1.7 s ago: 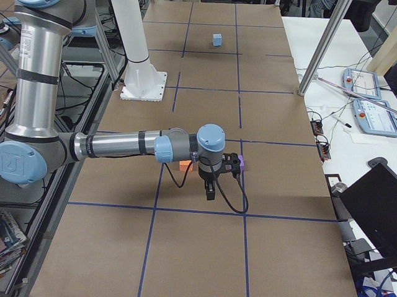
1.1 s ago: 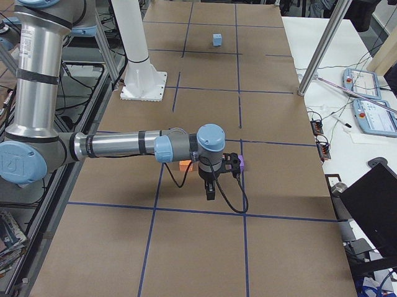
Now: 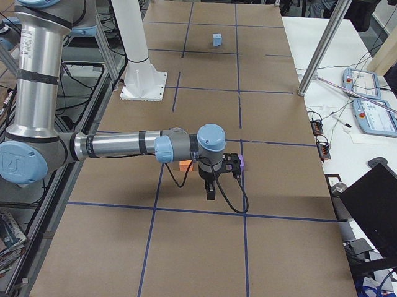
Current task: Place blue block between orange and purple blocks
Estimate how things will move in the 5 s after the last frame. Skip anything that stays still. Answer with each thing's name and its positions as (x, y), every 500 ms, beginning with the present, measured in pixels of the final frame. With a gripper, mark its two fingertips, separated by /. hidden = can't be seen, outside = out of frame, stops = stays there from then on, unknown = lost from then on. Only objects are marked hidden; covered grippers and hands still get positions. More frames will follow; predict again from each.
light blue block: (217, 40) (217, 40) (217, 40) (217, 40) (217, 40) (217, 40) (217, 52) (217, 66) (216, 80) (217, 82) (217, 84)
robot's left gripper: outside (216, 1)/(214, 6) (216, 20)/(216, 26) (215, 29)/(216, 35) (216, 33)/(217, 39) (216, 39)/(216, 45) (220, 47)/(221, 51) (219, 66)/(219, 71) (217, 81)/(216, 87) (217, 85)/(216, 91) (217, 84)/(216, 92)
robot's right gripper: (208, 177)/(210, 197) (208, 177)/(210, 198) (208, 178)/(210, 198) (207, 178)/(210, 198) (208, 177)/(210, 198) (208, 177)/(210, 198) (208, 177)/(210, 197) (208, 176)/(210, 197) (209, 175)/(211, 195) (210, 173)/(213, 193) (212, 167)/(217, 186)

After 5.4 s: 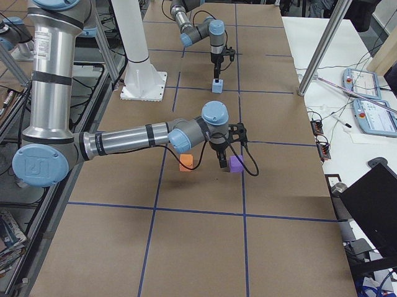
light blue block: (217, 86) (217, 86) (217, 86) (217, 86) (217, 86) (217, 86) (218, 87) (220, 90) (221, 92) (219, 117) (217, 143)
robot's left gripper: (218, 76)/(217, 84) (215, 54)/(214, 60) (214, 37)/(212, 43) (212, 29)/(209, 36) stops
robot's right gripper: (219, 148)/(223, 166) (223, 117)/(223, 134) (218, 92)/(216, 106) (216, 79)/(213, 90) (217, 77)/(214, 87) (218, 77)/(216, 87) (218, 81)/(217, 90) (219, 85)/(218, 92) (223, 92)/(222, 99) (227, 118)/(226, 126) (221, 146)/(221, 155)

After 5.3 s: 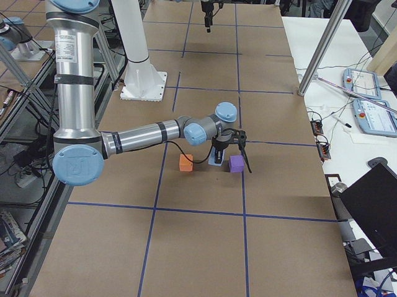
robot's left gripper: (210, 27)/(208, 34) (210, 27)/(208, 34) (210, 27)/(208, 34) (210, 27)/(208, 34) (210, 27)/(208, 34) (210, 27)/(208, 34) (212, 22)/(209, 29) (222, 9)/(217, 16) (225, 1)/(221, 6) outside/(220, 3) outside/(219, 1)
robot's right gripper: (218, 153)/(217, 163) (214, 158)/(214, 167) (213, 159)/(212, 168) (212, 160)/(212, 169) (212, 160)/(212, 169) (216, 149)/(216, 164) (219, 155)/(220, 173) (214, 167)/(214, 187) (206, 172)/(207, 193) (204, 174)/(205, 194) (201, 175)/(203, 195)

